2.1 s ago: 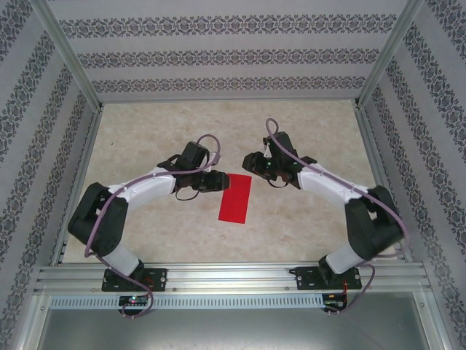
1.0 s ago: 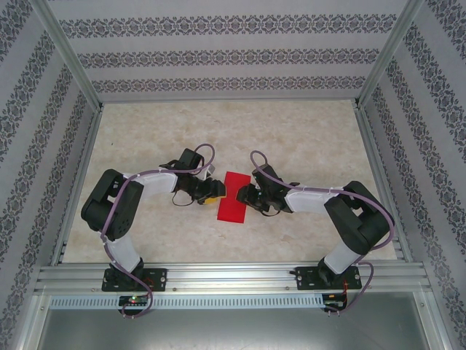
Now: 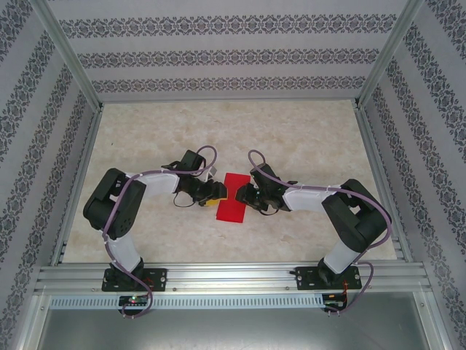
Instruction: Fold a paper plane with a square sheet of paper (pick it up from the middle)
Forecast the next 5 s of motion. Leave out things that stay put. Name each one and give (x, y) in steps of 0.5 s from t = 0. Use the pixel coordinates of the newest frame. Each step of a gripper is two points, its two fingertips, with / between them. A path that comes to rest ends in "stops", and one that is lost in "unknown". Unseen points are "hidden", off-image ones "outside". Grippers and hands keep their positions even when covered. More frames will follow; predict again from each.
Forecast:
red folded paper: (234, 198) (234, 198) (234, 198) (234, 198) (234, 198) (234, 195) (234, 195) (234, 195) (234, 195) (234, 186) (228, 167)
robot's left gripper: (218, 202)/(227, 198) (216, 207)/(226, 202) (219, 210)/(229, 205) (224, 205)/(232, 200) (226, 201)/(234, 196) (228, 198)/(235, 193) (227, 198)/(235, 194) (226, 199)/(234, 195) (198, 182)/(208, 175) (195, 187)/(203, 181) (193, 185)/(202, 179)
robot's right gripper: (237, 199)/(244, 202) (237, 199)/(245, 202) (237, 199)/(245, 202) (239, 191)/(248, 194) (227, 213)/(237, 208) (215, 219)/(225, 211) (215, 222)/(225, 213) (223, 213)/(224, 213) (223, 202)/(223, 202) (227, 186)/(227, 186) (231, 174)/(231, 174)

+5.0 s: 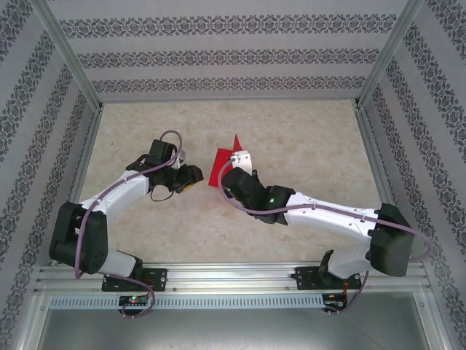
red folded paper: (228, 167) (219, 184) (220, 188) stops
robot's left gripper: (193, 185)/(202, 179) (192, 185)/(200, 180) (194, 191)/(198, 188) (206, 204)/(207, 203) stops
robot's right gripper: (231, 174)/(231, 174) (220, 192)/(220, 191) (215, 196)/(215, 196) (216, 202)/(216, 202) (219, 201)/(220, 201) (219, 196)/(219, 196) (222, 197)/(222, 197) (227, 196)/(227, 196) (227, 197)/(228, 197) (229, 193)/(229, 193) (230, 193)/(230, 193)

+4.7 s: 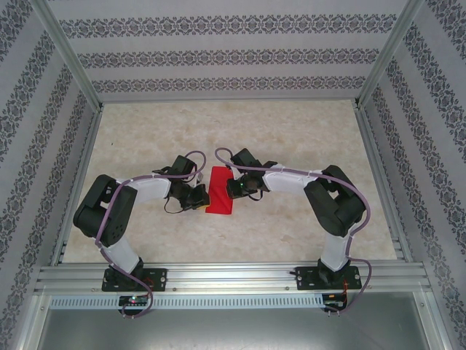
robot's left gripper: (208, 206)/(209, 205) (208, 206)/(209, 205) (208, 206)/(209, 205) (205, 197)/(208, 196) (216, 187)/(219, 185) (220, 187)/(223, 185) (217, 192)/(219, 190) stops
robot's right gripper: (230, 193)/(230, 193) (231, 193)/(231, 193) (231, 194)/(231, 194) (230, 194)/(231, 194) (230, 194)/(231, 194) (230, 194)/(230, 194) (230, 193)/(230, 193) (223, 183)/(231, 183) (219, 198)/(220, 198) (221, 205)/(222, 205) (220, 208)/(222, 208)

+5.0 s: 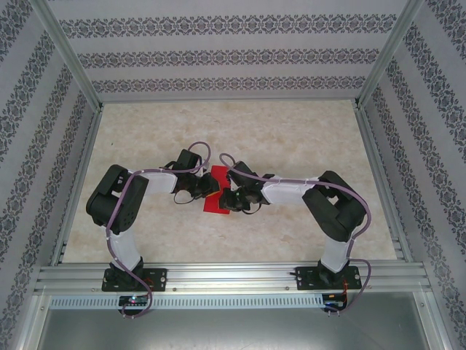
robot's left gripper: (217, 192)/(219, 191) (217, 192)/(219, 191) (217, 192)/(219, 191) (217, 192)/(219, 191) (217, 193)/(219, 192) (217, 193)/(219, 192) (217, 193)/(219, 192) (216, 194)/(219, 192) (220, 196)/(221, 195) (219, 204)/(220, 204) (216, 200)/(217, 199)

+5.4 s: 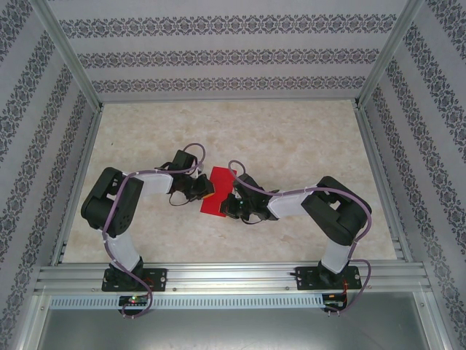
robot's left gripper: (211, 193)/(213, 192) (206, 188)/(208, 187) (205, 181)/(208, 180) (214, 195)/(216, 194) (214, 196)/(215, 195) (214, 196)/(215, 195) (214, 196)/(215, 196) (214, 197)/(215, 196) (213, 196)/(215, 195) (212, 196)/(214, 195) (210, 194)/(212, 193)
robot's right gripper: (221, 212)/(221, 212) (221, 212)/(221, 212) (220, 212)/(220, 212) (219, 212)/(220, 212) (213, 204)/(213, 204) (217, 211)/(217, 211) (218, 216)/(219, 216) (222, 217)/(224, 218) (225, 199)/(232, 203) (223, 199)/(229, 202) (224, 200)/(228, 202)

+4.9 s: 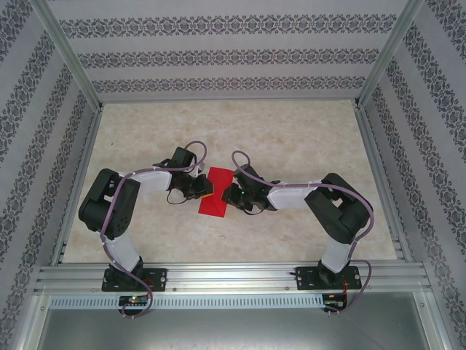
red folded paper: (216, 192) (216, 192) (216, 192) (216, 192) (215, 191) (228, 189) (262, 185) (273, 192) (244, 200) stops
robot's left gripper: (210, 194)/(213, 193) (209, 195)/(212, 195) (209, 195)/(212, 195) (209, 196)/(212, 195) (209, 195)/(211, 195) (209, 194)/(212, 193) (199, 177)/(206, 174) (180, 179)/(189, 176) (156, 182)/(166, 176) (188, 186)/(197, 182) (223, 198)/(230, 197)
robot's right gripper: (223, 199)/(228, 202) (224, 199)/(228, 202) (223, 199)/(227, 201) (223, 199)/(227, 201) (219, 195)/(224, 197) (221, 197)/(221, 197) (248, 186)/(248, 187) (273, 196)/(274, 196) (224, 207)/(232, 206) (249, 192)/(260, 195) (249, 197)/(258, 202)

